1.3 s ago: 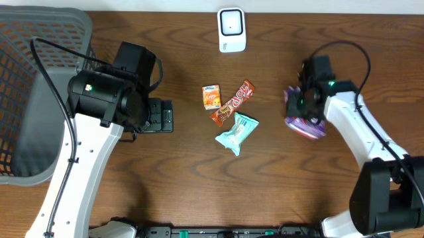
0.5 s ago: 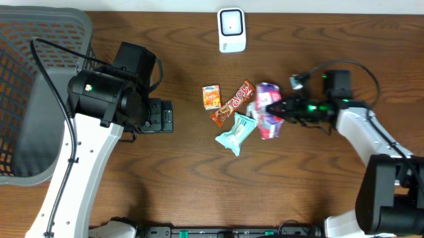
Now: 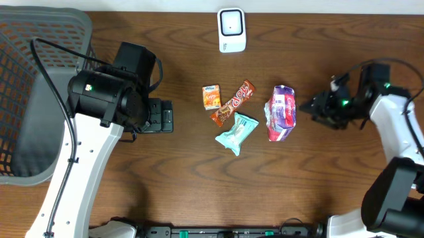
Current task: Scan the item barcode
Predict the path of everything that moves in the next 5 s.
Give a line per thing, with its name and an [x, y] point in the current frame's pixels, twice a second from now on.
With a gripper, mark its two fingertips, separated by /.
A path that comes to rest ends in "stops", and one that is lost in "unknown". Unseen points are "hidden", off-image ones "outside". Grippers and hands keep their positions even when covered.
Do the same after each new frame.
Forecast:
purple and pink packet: [281, 113] [281, 113] [282, 113] [284, 114] [295, 116] [306, 119] [308, 120] [305, 122] [303, 122] [294, 101] [286, 80]
robot's right gripper: [302, 108]/[313, 116] [291, 99]/[291, 99] [276, 103]/[276, 103] [292, 108]/[292, 108] [317, 101]/[321, 102] [321, 100]/[350, 109] [306, 119]/[323, 126] [300, 125]/[317, 133] [312, 103]/[336, 114] [300, 119]/[320, 128] [299, 101]/[299, 101]

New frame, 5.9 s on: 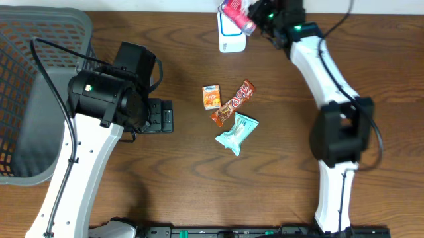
purple and pink packet: [240, 13] [239, 20] [366, 24] [409, 52] [410, 67] [411, 82] [408, 84] stops
mint green packet: [237, 133] [237, 133] [237, 133] [237, 133] [237, 133] [237, 133] [237, 133] [237, 133] [237, 135] [231, 134] [226, 114]
robot's right gripper: [250, 11]/[250, 11] [249, 22]/[249, 22] [373, 29]/[374, 29] [422, 59]/[422, 59] [415, 69]/[419, 85] [367, 40]/[382, 66] [255, 101]/[278, 106] [231, 130]/[252, 134] [231, 134]/[247, 139] [223, 138]/[224, 138] [226, 112]/[226, 113]

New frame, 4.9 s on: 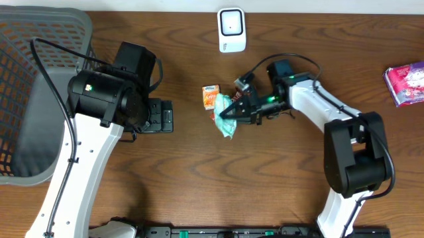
mint green packet: [225, 116] [229, 109] [234, 103] [237, 83] [238, 24] [231, 18] [253, 17] [358, 58] [382, 91] [379, 89] [376, 88]
robot's right gripper: [222, 116]/[222, 117] [247, 98]/[247, 99] [239, 106]/[239, 107] [234, 80]/[235, 81] [238, 21]/[239, 22] [234, 18]/[235, 19] [263, 13]/[264, 14] [364, 58]/[365, 58] [380, 84]/[397, 88] [339, 48]/[371, 56] [248, 73]/[272, 79]

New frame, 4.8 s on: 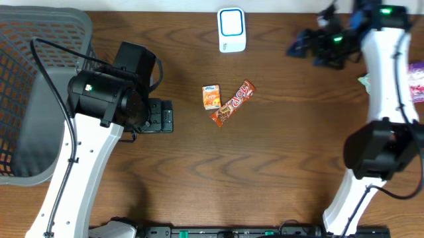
red-brown candy bar: [233, 103] [233, 103] [233, 103] [243, 110] [241, 108] [232, 89] [236, 50] [233, 25] [261, 26] [341, 42] [389, 68]
robot's right gripper: [279, 57]/[304, 66] [223, 87]/[249, 99] [226, 98]/[243, 112] [246, 116]/[247, 117] [241, 99]/[241, 99] [230, 99]/[230, 99] [237, 37]/[237, 37] [232, 16]/[232, 16] [249, 20]/[249, 20] [369, 41]/[369, 41] [402, 64]/[402, 64]

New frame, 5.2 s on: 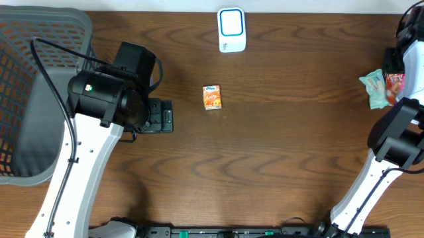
small orange packet: [211, 97] [211, 97] [211, 97] [212, 97] [214, 99] [235, 113] [241, 116] [242, 117] [240, 116] [245, 97] [246, 66]
robot's right gripper: [397, 68]/[411, 69] [374, 52]/[399, 54] [252, 51]/[268, 53] [205, 89]/[221, 91] [204, 97]/[219, 98] [229, 117]/[242, 116] [234, 114]/[251, 111] [234, 118]/[246, 115] [243, 122]/[243, 122] [239, 99]/[239, 99] [246, 74]/[246, 74]

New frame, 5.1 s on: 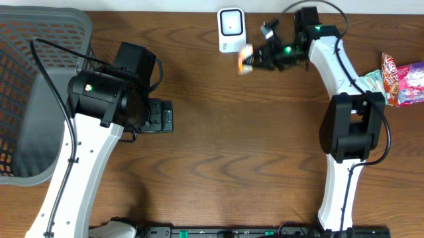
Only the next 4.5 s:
small orange packet: [245, 59] [237, 11] [250, 9] [374, 52] [411, 84] [414, 77] [394, 78] [390, 77] stops
robot's right gripper: [243, 59]/[243, 59] [233, 14]/[233, 14] [251, 18]/[251, 18] [382, 53]/[382, 53] [420, 85]/[420, 85] [420, 69]/outside [402, 72]/[416, 83] [420, 54]/outside [346, 101]/[385, 118] [311, 156]/[346, 162]

